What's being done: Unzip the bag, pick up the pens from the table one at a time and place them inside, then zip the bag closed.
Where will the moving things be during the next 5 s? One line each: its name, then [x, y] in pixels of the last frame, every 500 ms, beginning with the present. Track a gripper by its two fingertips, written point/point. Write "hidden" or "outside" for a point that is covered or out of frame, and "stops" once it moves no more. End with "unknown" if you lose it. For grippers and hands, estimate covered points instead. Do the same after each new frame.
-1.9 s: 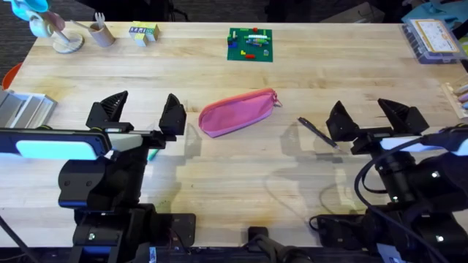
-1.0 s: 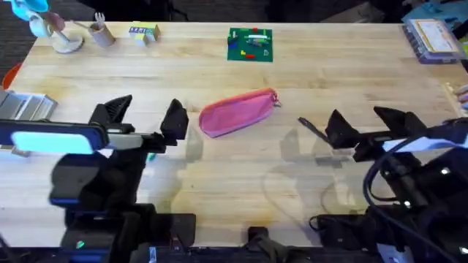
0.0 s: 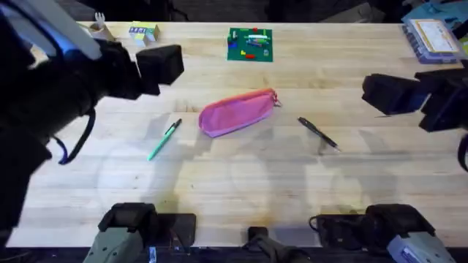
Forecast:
robot's left gripper: [121, 42]/[170, 46] [138, 66]/[182, 82] [164, 83]/[192, 121] [169, 96]/[194, 134] [186, 102]/[203, 137] [198, 99]/[209, 130] [207, 105]/[214, 123] [210, 111]/[210, 111] stops
robot's right gripper: [370, 75]/[418, 72] [367, 75]/[415, 72] [367, 75]/[415, 72] [367, 75]/[415, 72] [367, 75]/[415, 72] [367, 75]/[415, 72] [367, 75]/[415, 72] [367, 75]/[415, 72] [367, 72]/[412, 73] [328, 85]/[362, 79] [314, 84]/[343, 75]

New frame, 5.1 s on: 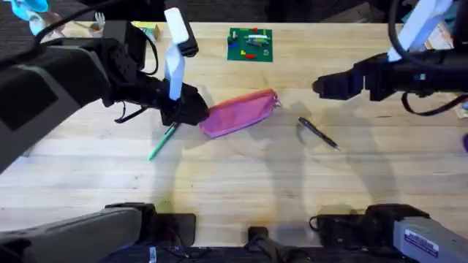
robot's right gripper: [314, 83]/[342, 72] [314, 89]/[337, 61] [303, 90]/[318, 56] [296, 103]/[305, 71] [296, 108]/[304, 77] [297, 108]/[305, 77] [295, 108]/[302, 79] [285, 108]/[291, 80] [278, 110]/[284, 84] [274, 109]/[278, 83] [273, 108]/[276, 87]

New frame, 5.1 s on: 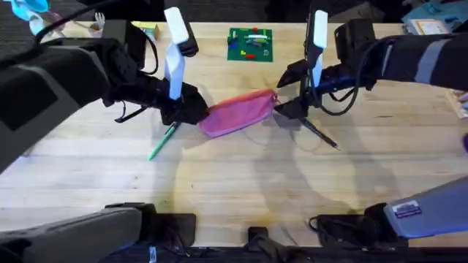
robot's right gripper: [273, 107]/[276, 87] [273, 97]/[274, 95] [274, 96]/[274, 96] [278, 86]/[278, 86] [278, 85]/[278, 85] [266, 87]/[266, 87] [242, 93]/[242, 93] [239, 94]/[239, 94] [255, 104]/[259, 68] [270, 112]/[280, 69] [267, 100]/[292, 76]

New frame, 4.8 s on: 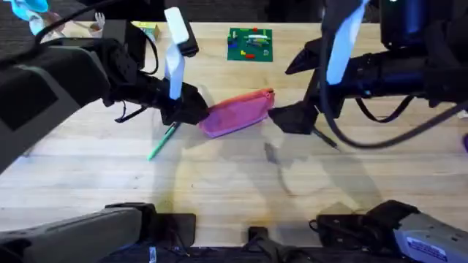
robot's right gripper: [267, 109]/[285, 72] [268, 100]/[297, 88] [269, 104]/[299, 94] [269, 104]/[299, 94] [274, 101]/[305, 91] [272, 100]/[303, 90] [267, 104]/[297, 93] [260, 106]/[287, 95] [256, 107]/[280, 98] [266, 102]/[270, 101] [268, 101]/[268, 101]

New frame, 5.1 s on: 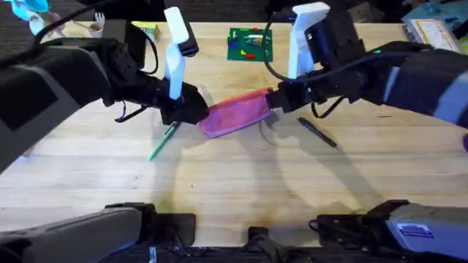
robot's right gripper: [269, 100]/[269, 100] [263, 100]/[263, 100] [236, 97]/[236, 97] [212, 102]/[212, 102] [228, 110]/[228, 110] [248, 116]/[282, 100] [265, 117]/[302, 102] [267, 120]/[304, 105] [267, 120]/[304, 105] [263, 120]/[299, 105] [254, 121]/[289, 107]

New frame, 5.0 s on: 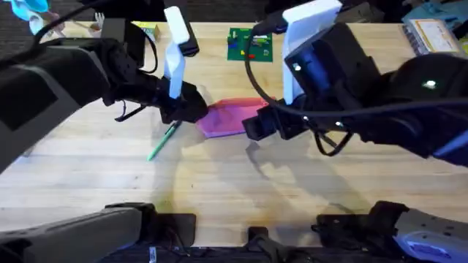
robot's right gripper: [254, 121]/[289, 107] [248, 119]/[281, 106] [248, 116]/[278, 105] [250, 114]/[276, 105] [261, 109]/[270, 106] [265, 107]/[267, 107] [266, 106]/[266, 106] [263, 99]/[263, 99] [258, 100]/[258, 100] [249, 100]/[249, 100] [243, 101]/[243, 101]

